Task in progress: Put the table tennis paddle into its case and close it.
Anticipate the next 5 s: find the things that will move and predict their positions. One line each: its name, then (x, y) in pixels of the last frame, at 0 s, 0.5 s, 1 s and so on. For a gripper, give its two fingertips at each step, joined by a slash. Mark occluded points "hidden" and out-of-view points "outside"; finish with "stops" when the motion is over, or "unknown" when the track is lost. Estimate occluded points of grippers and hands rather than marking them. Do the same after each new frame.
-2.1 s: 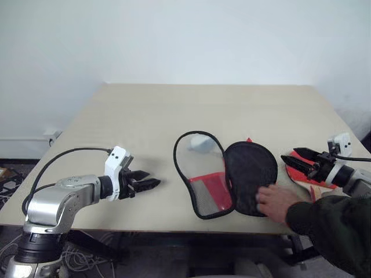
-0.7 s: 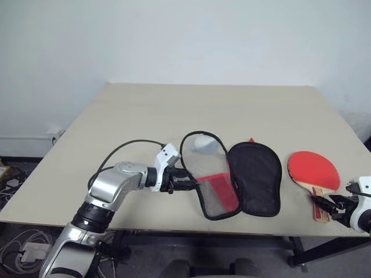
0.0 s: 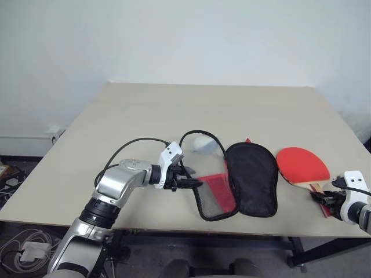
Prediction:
red table tennis paddle: (306, 175) (293, 163) (269, 150) (254, 164) (250, 167) (250, 169) (250, 169) (250, 169) (250, 169) (251, 169) (253, 170)
red and black paddle case: (230, 176) (229, 176) (228, 175) (226, 174) (226, 174) (228, 173) (238, 173) (249, 174) (249, 174) (251, 175) (255, 176)
left gripper: (203, 183)/(196, 172) (205, 184)/(197, 173) (206, 184)/(199, 173) (206, 184)/(199, 173) (207, 184)/(200, 173) (210, 184)/(204, 172) (229, 179)/(222, 168) (250, 174)/(243, 164) (231, 184)/(224, 174) (238, 192)/(231, 182) (249, 194)/(243, 188)
right gripper: (310, 193)/(321, 192) (294, 181)/(303, 180) (267, 167)/(275, 166) (255, 180)/(263, 179) (260, 172)/(267, 170) (285, 143)/(290, 141) (305, 120)/(308, 117) (292, 130)/(294, 127) (253, 161)/(271, 158) (258, 162)/(275, 157) (261, 163)/(279, 158)

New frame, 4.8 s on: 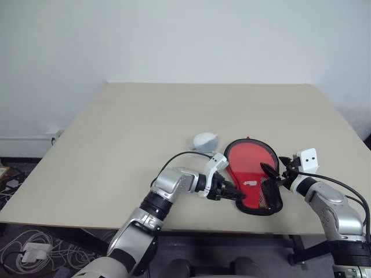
red table tennis paddle: (253, 170) (254, 170) (254, 170) (259, 176) (267, 196) (268, 201) stops
red and black paddle case: (253, 175) (258, 176) (258, 176) (263, 183) (271, 205) (273, 210) stops
white and blue plush zipper charm: (205, 142) (209, 144) (209, 144) (212, 149) (220, 163) (223, 167) (224, 167) (224, 168) (223, 170) (223, 172) (226, 171)
left gripper: (246, 196)/(238, 188) (255, 191)/(250, 187) (249, 194)/(245, 190) (256, 202)/(252, 198) (267, 232)/(263, 226) (261, 229)/(257, 222) (245, 209)/(241, 204) (237, 196)/(233, 191) (229, 185)/(226, 182) (222, 175)/(219, 173) (224, 170)/(221, 168)
right gripper: (260, 163)/(278, 157) (261, 164)/(279, 159) (266, 161)/(285, 157) (271, 162)/(290, 158) (274, 164)/(293, 159) (275, 161)/(294, 156) (272, 153)/(291, 149) (261, 158)/(278, 152) (251, 168)/(267, 161) (241, 179)/(257, 170) (240, 181)/(255, 172)

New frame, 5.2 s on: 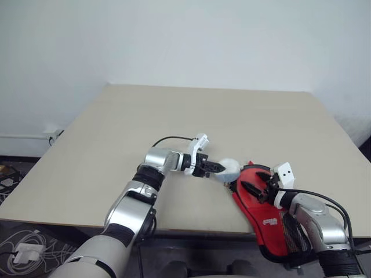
white and blue plush zipper charm: (228, 170) (231, 151) (244, 146) (260, 154) (261, 165) (263, 167) (264, 168) (261, 167) (261, 164) (274, 154) (308, 175)
left gripper: (225, 169)/(223, 166) (228, 147)/(225, 146) (242, 142)/(239, 142) (260, 150)/(255, 149) (258, 165)/(254, 161) (252, 178)/(247, 169) (255, 190)/(247, 176) (259, 196)/(250, 180) (260, 195)/(251, 180) (260, 196)/(251, 180) (261, 198)/(253, 181)
right gripper: (241, 181)/(256, 173) (241, 185)/(256, 175) (242, 189)/(258, 178) (241, 190)/(258, 178) (247, 189)/(264, 178) (266, 184)/(284, 176) (273, 175)/(290, 169) (258, 172)/(274, 165) (261, 170)/(271, 166) (277, 158)/(284, 156) (314, 179)/(320, 175)

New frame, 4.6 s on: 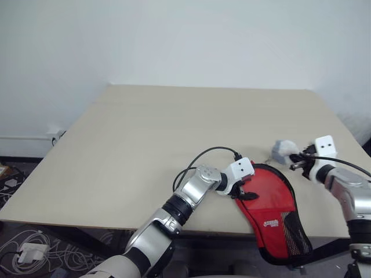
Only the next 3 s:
red table tennis paddle: (268, 204) (272, 206) (275, 207) (277, 209) (277, 209) (275, 208) (272, 206)
red and black paddle case: (272, 213) (275, 214) (278, 216) (279, 218) (280, 218) (277, 217) (274, 215)
white and blue plush zipper charm: (285, 152) (317, 183) (335, 218) (337, 258) (343, 269) (323, 263) (307, 268)
left gripper: (260, 196)/(251, 180) (262, 199)/(254, 182) (264, 201)/(256, 183) (266, 202)/(258, 184) (267, 202)/(259, 185) (262, 199)/(254, 182) (254, 195)/(246, 178)
right gripper: (289, 156)/(295, 154) (323, 188)/(329, 183) (342, 225)/(349, 218) (341, 262)/(348, 255) outside (339, 233)/(351, 222) (326, 177)/(344, 167)

